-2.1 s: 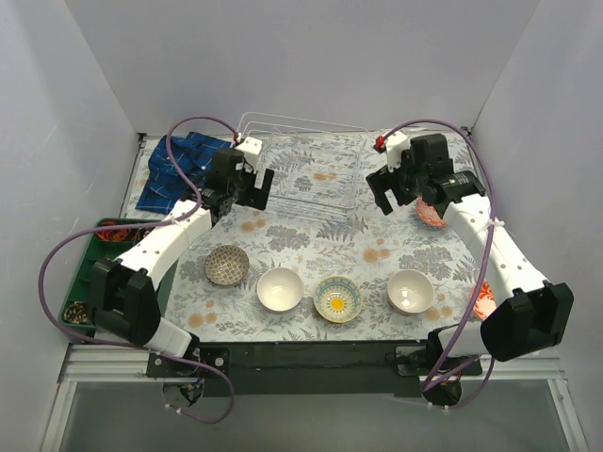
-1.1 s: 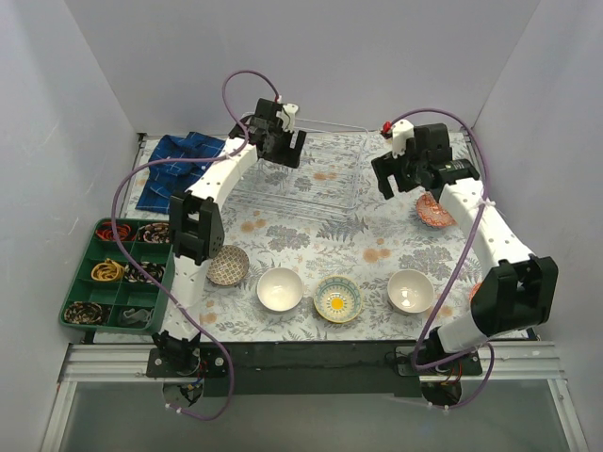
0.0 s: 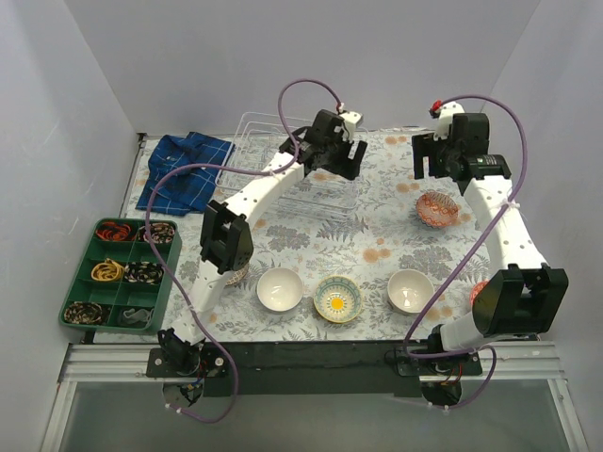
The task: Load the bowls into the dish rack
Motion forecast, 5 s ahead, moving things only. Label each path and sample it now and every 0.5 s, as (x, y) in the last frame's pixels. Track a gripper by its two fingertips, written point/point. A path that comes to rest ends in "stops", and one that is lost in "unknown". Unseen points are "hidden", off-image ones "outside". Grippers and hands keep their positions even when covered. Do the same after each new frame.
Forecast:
white wire dish rack: (297, 168) (297, 168) (296, 168) (296, 169) (303, 177) (324, 175) (344, 177) stops
robot's left gripper: (336, 163)/(359, 174) (352, 171)/(372, 182) (358, 180)/(361, 182) (351, 204)/(353, 206) (344, 224)/(346, 227) (344, 225)/(344, 228) (330, 228)/(330, 231) (328, 216)/(328, 219) (325, 190)/(329, 212) (234, 217)/(262, 242) (209, 213)/(242, 228)
robot's right gripper: (416, 168)/(445, 163) (415, 185)/(444, 180) (415, 186)/(443, 181) (416, 189)/(444, 184) (417, 197)/(445, 191) (419, 199)/(448, 193) (419, 201)/(447, 195) (420, 202)/(448, 196) (423, 203)/(453, 196) (402, 249)/(417, 224) (390, 302)/(395, 282)

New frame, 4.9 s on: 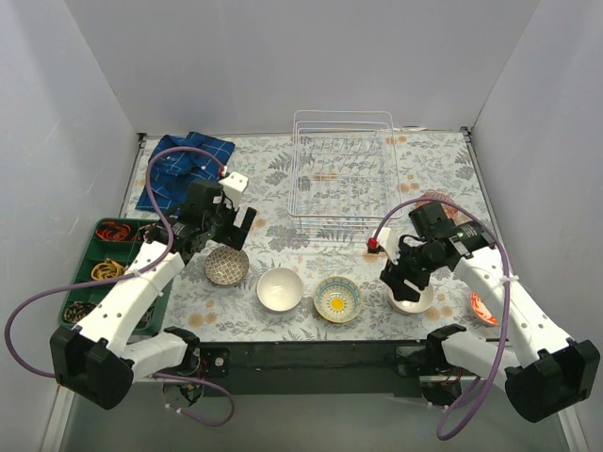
yellow bowl with teal interior pattern: (337, 299) (337, 299) (337, 299) (337, 299) (337, 299) hidden hidden (332, 186) (321, 179) (313, 182) (318, 185)
robot's left gripper: (210, 218)/(243, 234) (207, 204)/(241, 216) (191, 185)/(227, 188) (177, 179)/(214, 180) (174, 184)/(212, 185) (171, 182)/(209, 184) (179, 171)/(216, 179) (199, 110)/(233, 122) (232, 132)/(253, 135) (252, 139)/(273, 145) (268, 141)/(289, 150)
robot's right gripper: (394, 299)/(400, 278) (365, 315)/(363, 293) (321, 312)/(316, 289) (315, 312)/(319, 291) (316, 317)/(322, 300) (322, 314)/(323, 310) (335, 299)/(335, 299) (319, 242)/(319, 242) (325, 176)/(325, 176) (318, 173)/(318, 173) (324, 178)/(324, 178)

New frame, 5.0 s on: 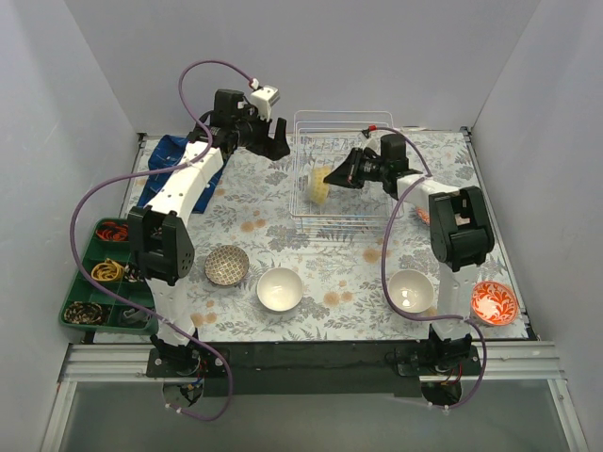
yellow bowl with teal interior pattern: (318, 186) (335, 192) (339, 194) hidden (339, 194) stops
brown lattice-patterned bowl: (226, 265) (226, 265) (226, 265) (226, 265) (226, 265) (226, 265) (227, 264) (237, 227) (315, 168) (326, 163) (331, 175)
robot's left gripper: (268, 141)/(289, 151) (265, 146)/(287, 157) (210, 133)/(242, 140) (146, 152)/(179, 146) (133, 165)/(167, 156) (136, 167)/(169, 158) (132, 164)/(166, 155) (135, 148)/(169, 142) (238, 117)/(259, 131) (285, 139)/(303, 155) (286, 139)/(290, 142)
robot's right gripper: (326, 180)/(326, 180) (349, 175)/(353, 177) (325, 177)/(331, 172) (251, 261)/(249, 249) (241, 282)/(238, 272) (240, 285)/(237, 275) (237, 281)/(237, 281) (239, 258)/(239, 258) (322, 157)/(322, 157) (332, 156)/(332, 156) (338, 166)/(338, 166)

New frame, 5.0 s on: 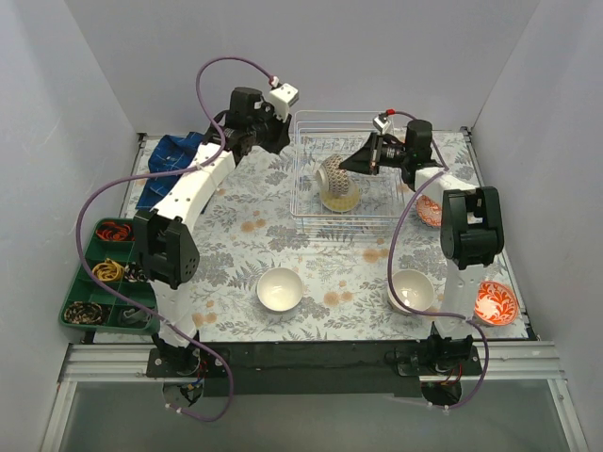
yellow bowl with teal interior pattern: (339, 194) (341, 194) (342, 193) (344, 190) (347, 190) stops
brown lattice-patterned bowl: (332, 176) (331, 176) (327, 177) (324, 187) (326, 187) (328, 187) (331, 184) (342, 185) (345, 186) (349, 186) (351, 186)
robot's left gripper: (289, 140)/(291, 142) (316, 165)/(317, 166) (311, 162)/(312, 163) (312, 179)/(313, 180) (312, 186)/(314, 188) (314, 197)/(315, 198) (316, 189)/(318, 190) (324, 186)/(325, 187) (332, 181)/(333, 182) (348, 180)/(349, 181) (320, 146)/(342, 165)
robot's right gripper: (339, 165)/(339, 165) (339, 167)/(339, 167) (337, 166)/(337, 166) (333, 178)/(333, 178) (333, 177)/(333, 177) (333, 177)/(333, 177) (338, 168)/(340, 170) (356, 156)/(361, 157) (374, 168)/(380, 168) (383, 176)/(390, 176) (425, 195)/(439, 191)

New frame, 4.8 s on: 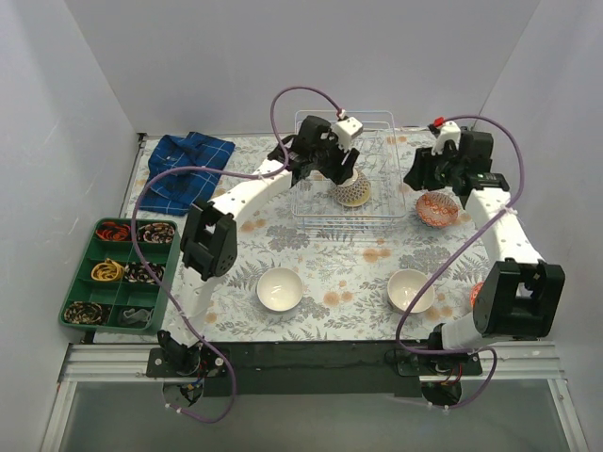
blue zigzag bowl with red interior: (436, 209) (436, 209) (436, 209) (437, 209) (438, 209) (428, 196) (414, 179) (401, 162) (354, 175) (324, 189) (318, 193)
robot's left gripper: (340, 163)/(353, 175) (304, 146)/(329, 168) (297, 157)/(321, 179) (295, 155)/(319, 178) (294, 160)/(317, 183) (293, 161)/(316, 184) (294, 158)/(317, 181) (297, 146)/(320, 163) (289, 153)/(291, 154) (297, 167)/(298, 168) (299, 174)/(300, 176)
robot's right gripper: (405, 179)/(418, 176) (422, 227)/(433, 220) (424, 228)/(433, 220) (425, 226)/(433, 218) (421, 224)/(428, 216) (424, 222)/(426, 220) (431, 211)/(431, 211) (400, 168)/(400, 168) (352, 177)/(352, 177) (329, 182)/(329, 182) (322, 185)/(322, 185)

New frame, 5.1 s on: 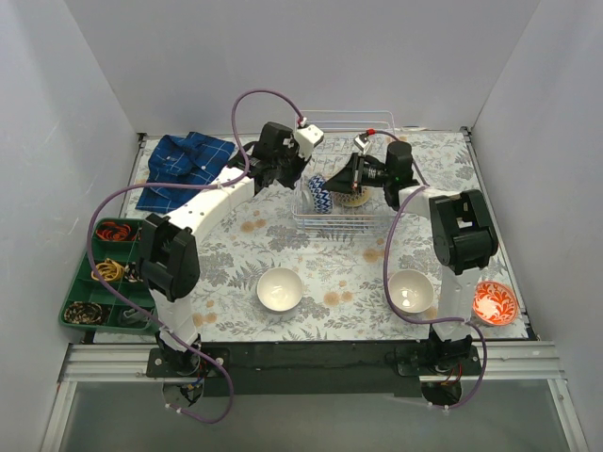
yellow bowl with teal interior pattern: (351, 190) (351, 190) (351, 190) (352, 190) (352, 190) (352, 190) (352, 190) (352, 190) (353, 190) (362, 189) (373, 188)
brown lattice-patterned bowl: (351, 186) (351, 186) (351, 186) (351, 186) (352, 187) (353, 187) (353, 187) (353, 187) (354, 187) (363, 186) (373, 186)
blue zigzag bowl with red interior: (318, 194) (320, 197) (324, 199) (328, 201) (330, 203) (331, 204) (331, 204) (331, 204) (331, 205) (337, 208) (343, 211)
robot's left gripper: (299, 176)/(301, 177) (299, 179)/(301, 180) (301, 182)/(302, 183) (304, 182)/(305, 183) (305, 181)/(306, 182) (310, 181)/(312, 182) (320, 178)/(321, 179) (310, 199)/(311, 200) (306, 206)/(308, 207) stops
robot's right gripper: (322, 186)/(322, 186) (319, 190)/(319, 190) (323, 192)/(325, 196) (336, 185)/(341, 188) (344, 187)/(350, 188) (351, 180)/(357, 179) (347, 166)/(349, 165) (332, 176)/(333, 175) (333, 186)/(334, 185) (346, 189)/(347, 189) (356, 189)/(356, 189)

